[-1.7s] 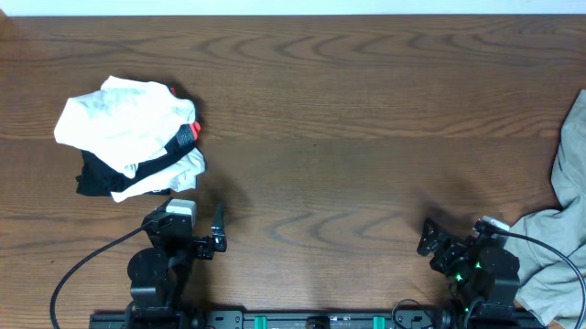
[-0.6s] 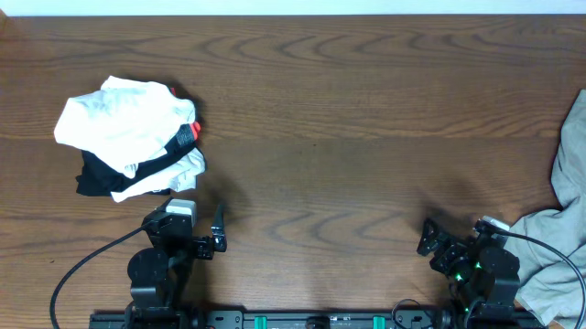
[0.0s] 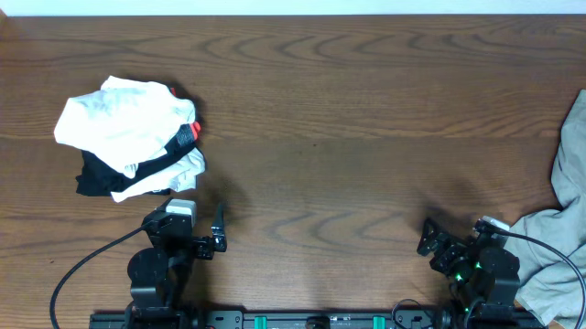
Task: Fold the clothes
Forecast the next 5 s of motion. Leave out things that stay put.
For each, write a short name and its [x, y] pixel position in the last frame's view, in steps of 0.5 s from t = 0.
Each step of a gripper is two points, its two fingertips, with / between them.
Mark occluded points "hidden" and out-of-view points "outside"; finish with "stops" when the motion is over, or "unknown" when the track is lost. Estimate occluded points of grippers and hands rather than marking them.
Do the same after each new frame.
robot's left gripper: [175, 199]/[222, 205] [175, 199]/[222, 205] [175, 199]/[222, 205] [175, 199]/[222, 205] [175, 199]/[222, 205] [175, 199]/[222, 205] [186, 196]/[231, 206] [208, 184]/[249, 205] [206, 153]/[247, 158] [196, 147]/[240, 154] [196, 148]/[240, 155]
robot's right gripper: [427, 220]/[465, 236] [427, 220]/[465, 237] [427, 220]/[465, 237] [425, 220]/[462, 236] [425, 220]/[462, 236] [425, 220]/[462, 236] [428, 207]/[460, 225] [405, 191]/[437, 189] [416, 153]/[460, 164] [508, 150]/[547, 182] [584, 174]/outside

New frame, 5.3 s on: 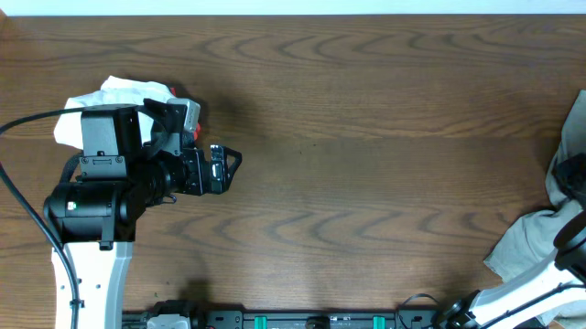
khaki shorts: [563, 228] [518, 185] [436, 136] [389, 139] [399, 128] [408, 117] [414, 108] [412, 108] [405, 116] [397, 134] [396, 137]
robot's left gripper: [196, 151]/[240, 157] [196, 150]/[240, 157] [195, 146]/[240, 153] [195, 146]/[239, 153] [193, 139]/[238, 147] [192, 136]/[237, 144] [194, 133]/[238, 140] [199, 140]/[241, 144] [199, 141]/[241, 144] [209, 119]/[251, 126] [263, 81]/[294, 90]
robot's right gripper: [569, 189]/[570, 190] [533, 138]/[533, 138] [367, 112]/[367, 112] [358, 124]/[364, 122] [389, 186]/[389, 186] [457, 156]/[457, 156] [396, 115]/[412, 118] [377, 113]/[377, 113] [363, 152]/[363, 152] [354, 114]/[378, 114] [368, 127]/[389, 132]

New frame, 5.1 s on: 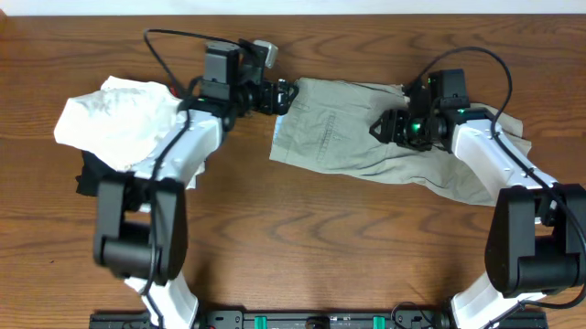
khaki shorts: [396, 137] [396, 137] [396, 137] [396, 137] [396, 137] [377, 130] [356, 122] [353, 122] [353, 122] [358, 125] [358, 129]
robot's left gripper: [270, 79]/[299, 88] [295, 95]/[318, 103] [296, 93]/[319, 101] [290, 71]/[315, 79] [303, 83]/[317, 88] [298, 88]/[298, 88] [272, 81]/[272, 82] [270, 84]/[271, 84] [268, 84]/[270, 84] [263, 85]/[264, 86] [246, 142]/[248, 142]
robot's right gripper: [370, 131]/[391, 137] [375, 144]/[395, 150] [379, 150]/[399, 154] [380, 152]/[401, 157] [382, 159]/[401, 164] [398, 154]/[417, 159] [455, 140]/[475, 152] [457, 148]/[475, 161] [460, 145]/[467, 151] [488, 131]/[488, 131] [487, 163]/[487, 163]

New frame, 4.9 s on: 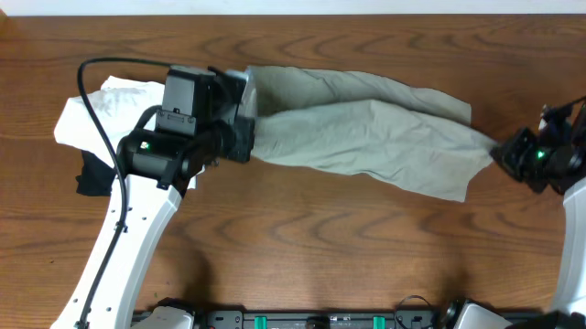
khaki shorts: [361, 126] [348, 139] [339, 163] [344, 175] [344, 175] [343, 176] [336, 178] [319, 180] [307, 182] [302, 182] [297, 183]
robot's left gripper: [249, 128]/[250, 128] [235, 175]/[236, 176] [199, 199]/[204, 200] [178, 184]/[222, 193] [227, 166]/[253, 170] [251, 178]/[261, 179] [244, 181]/[245, 181] [227, 188]/[228, 188] [204, 189]/[205, 189] [195, 175]/[197, 175] [180, 181]/[200, 180]
robot's right gripper: [492, 152]/[492, 152] [487, 201]/[487, 201] [495, 214]/[496, 214] [491, 196]/[510, 209] [482, 173]/[503, 186] [471, 173]/[490, 186] [472, 170]/[491, 182] [472, 154]/[489, 165] [449, 172]/[465, 182] [446, 170]/[461, 180] [417, 126]/[428, 131]

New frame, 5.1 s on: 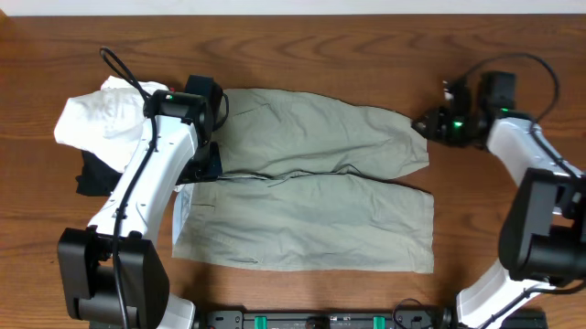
khaki shorts: [296, 183] [321, 181] [337, 179] [347, 176] [349, 175] [349, 175] [349, 175] [349, 175] [352, 174] [355, 173] [356, 173]
robot's left gripper: [181, 181]/[200, 179] [180, 180]/[201, 179] [201, 165]/[230, 162] [233, 155]/[264, 162] [245, 190]/[245, 190] [238, 204]/[243, 205] [304, 185]/[314, 189] [351, 220]/[360, 225] [335, 244]/[343, 247] [328, 249]/[336, 252] [330, 248]/[338, 251]
robot's right gripper: [408, 124]/[416, 126] [405, 123]/[405, 123] [461, 107]/[468, 111] [463, 84]/[482, 94] [454, 117]/[472, 128] [448, 150]/[472, 163] [458, 131]/[471, 138] [447, 140]/[450, 142] [453, 129]/[454, 129] [474, 111]/[485, 122] [488, 122]/[496, 131]

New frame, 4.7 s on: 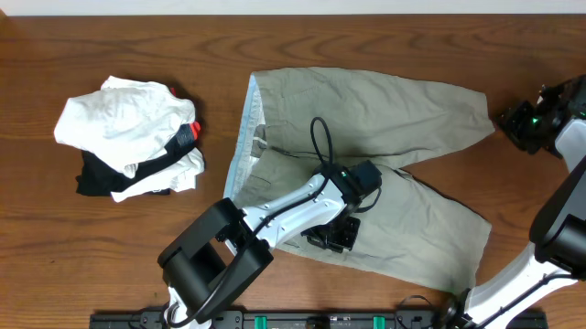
robot's right gripper: [493, 116]/[503, 127] [478, 130]/[480, 132] [461, 108]/[461, 108] [403, 106]/[403, 106] [392, 109]/[393, 109] [446, 90]/[455, 97] [455, 80]/[472, 89] [409, 93]/[413, 94] [370, 108]/[382, 107] [484, 95]/[502, 108] [475, 103]/[475, 104]

